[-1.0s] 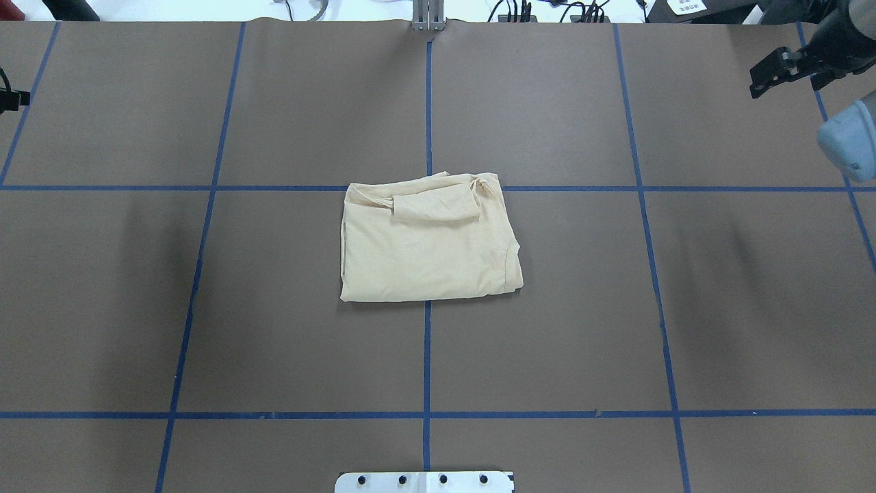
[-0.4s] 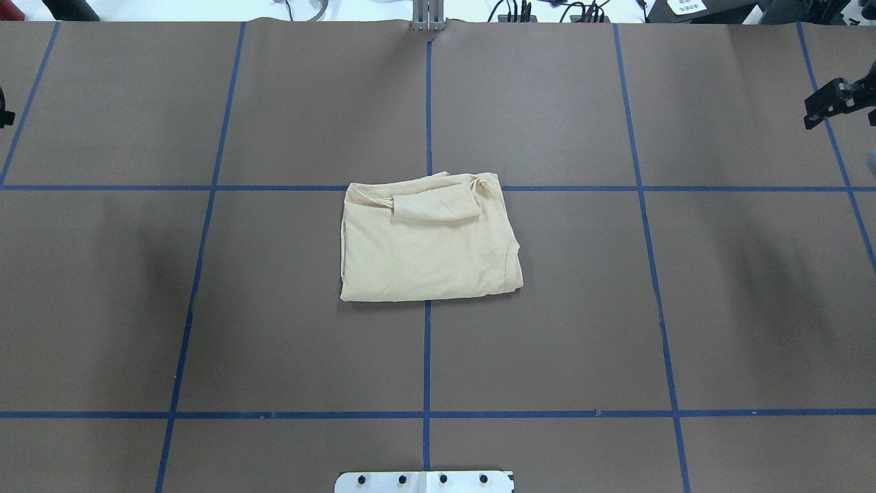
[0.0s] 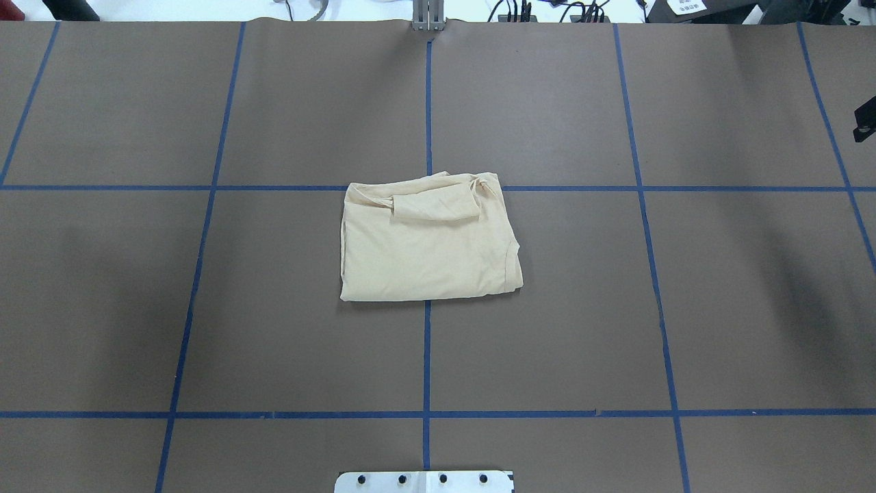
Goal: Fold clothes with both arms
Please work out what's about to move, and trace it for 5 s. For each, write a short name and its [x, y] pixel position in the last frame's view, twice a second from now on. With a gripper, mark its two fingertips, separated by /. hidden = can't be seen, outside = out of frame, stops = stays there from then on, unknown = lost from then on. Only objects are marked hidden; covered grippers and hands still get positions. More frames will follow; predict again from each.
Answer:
robot's right gripper: [860, 137]/outside outside outside outside stops

